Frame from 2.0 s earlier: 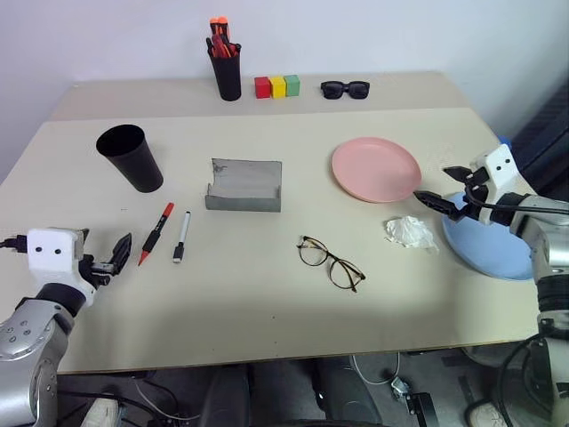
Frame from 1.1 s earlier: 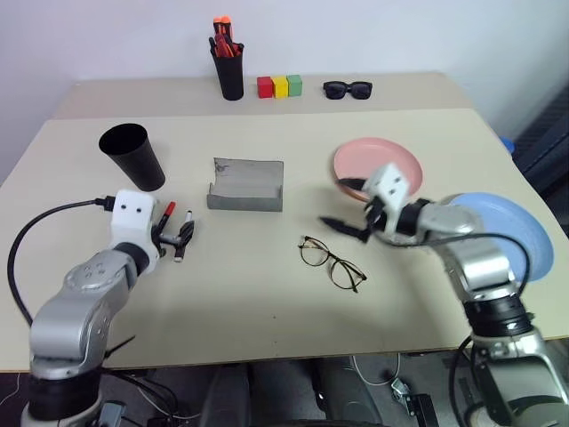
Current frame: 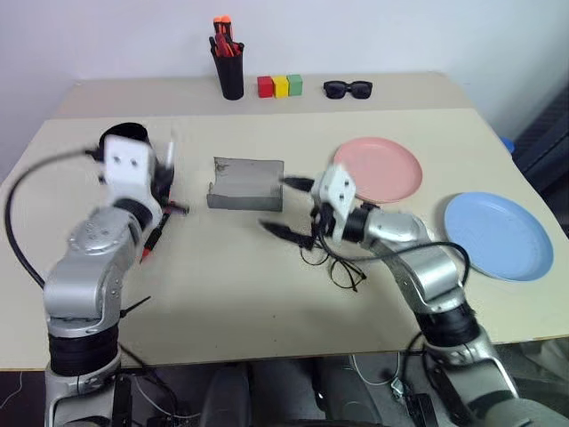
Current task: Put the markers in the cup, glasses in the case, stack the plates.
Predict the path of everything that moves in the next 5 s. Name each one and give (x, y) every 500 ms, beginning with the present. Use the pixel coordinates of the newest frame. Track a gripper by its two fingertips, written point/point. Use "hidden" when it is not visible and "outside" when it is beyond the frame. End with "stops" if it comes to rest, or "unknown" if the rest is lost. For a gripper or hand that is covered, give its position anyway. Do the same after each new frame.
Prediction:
white marker with black cap: (168, 165) (86, 88) hidden hidden (111, 161) (111, 161) hidden hidden (127, 158) (127, 158) (137, 157)
red and black marker: (156, 234) (156, 234) (156, 234) (153, 234) (150, 227) (139, 181) (106, 98) hidden (122, 127) (123, 129) (111, 126)
left gripper: (162, 165)/(171, 166) (89, 96)/(96, 96) (82, 105)/(127, 102) (99, 153)/(145, 153) (136, 216)/(163, 220) (136, 185)/(144, 186) (107, 109)/(114, 108) (111, 102)/(117, 104) (114, 117)/(121, 120) (118, 129)/(124, 132) (113, 117)/(118, 120)
right gripper: (279, 180)/(260, 222) (250, 123)/(217, 162) (250, 135)/(218, 175) (267, 157)/(243, 199) (273, 183)/(258, 230) (268, 186)/(252, 232) (257, 173)/(234, 217) (260, 173)/(236, 214) (265, 176)/(243, 217) stops

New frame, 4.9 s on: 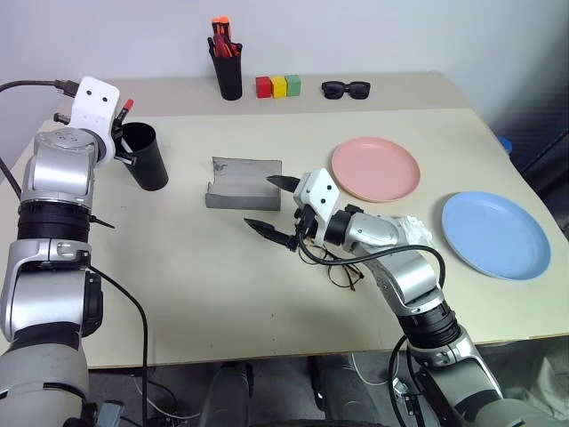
red and black marker: (112, 131) (108, 106) (108, 101) (117, 96) hidden hidden hidden (139, 145) hidden hidden (125, 150)
left gripper: (114, 121)/(119, 125) (108, 101)/(114, 104) (107, 99)/(113, 100) (114, 97)/(120, 95) (117, 116)/(123, 114) (120, 135)/(127, 133) (96, 131)/(132, 115) (100, 40)/(155, 35) (129, 103)/(178, 104) (124, 123)/(171, 123) (201, 160)/(233, 182)
right gripper: (267, 177)/(244, 219) (264, 180)/(242, 222) (263, 181)/(241, 223) (262, 182)/(241, 224) (261, 182)/(239, 224) (260, 182)/(238, 224) (260, 182)/(238, 224) (268, 175)/(245, 216) (273, 175)/(251, 215) (274, 178)/(251, 218) (309, 201)/(299, 246)

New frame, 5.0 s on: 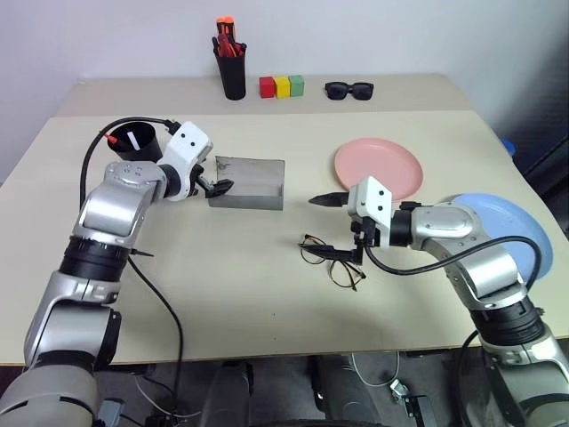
gray glasses case: (244, 186) (244, 182) (246, 222) (238, 231) (238, 231) (238, 232) (238, 232) (238, 233) (238, 233) (241, 248) (246, 261)
round thin-framed eyeglasses: (331, 263) (331, 263) (331, 263) (331, 263) (328, 260) (310, 250) (270, 240) (238, 232) (238, 232) hidden hidden
left gripper: (201, 160)/(233, 182) (236, 195)/(242, 206) (233, 237)/(237, 246) (249, 221)/(251, 246) (219, 243)/(226, 269) (191, 250)/(202, 275) (165, 240)/(181, 259) (151, 211)/(161, 215) (212, 178)/(216, 181) (225, 218)/(227, 222) (234, 229)/(236, 232)
right gripper: (309, 201)/(299, 246) (325, 211)/(318, 258) (323, 202)/(308, 243) (331, 230)/(318, 266) (329, 242)/(323, 256) (309, 235)/(306, 246) (265, 217)/(261, 243) (230, 197)/(225, 232) (303, 214)/(299, 252) (318, 214)/(310, 249) (365, 181)/(349, 197)

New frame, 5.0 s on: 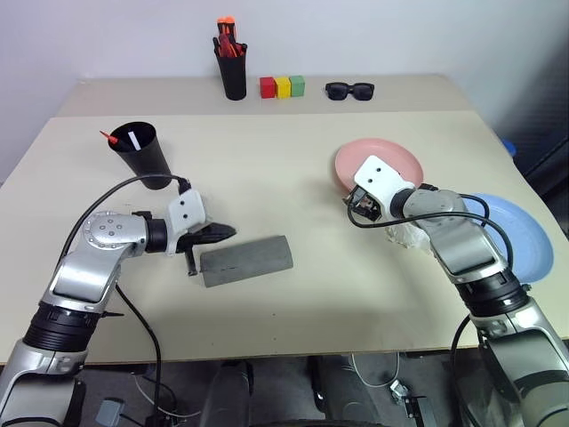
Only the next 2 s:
pink plate: (379, 170) (380, 165) (489, 206) (495, 224) (497, 231)
left gripper: (234, 229)/(236, 232) (234, 213)/(236, 217) (256, 213)/(258, 216) (257, 216)/(260, 219) (255, 218)/(258, 222)
right gripper: (365, 181)/(349, 197) (376, 183)/(369, 191) (475, 226)/(469, 233) (426, 223)/(413, 234) (403, 223)/(396, 231)

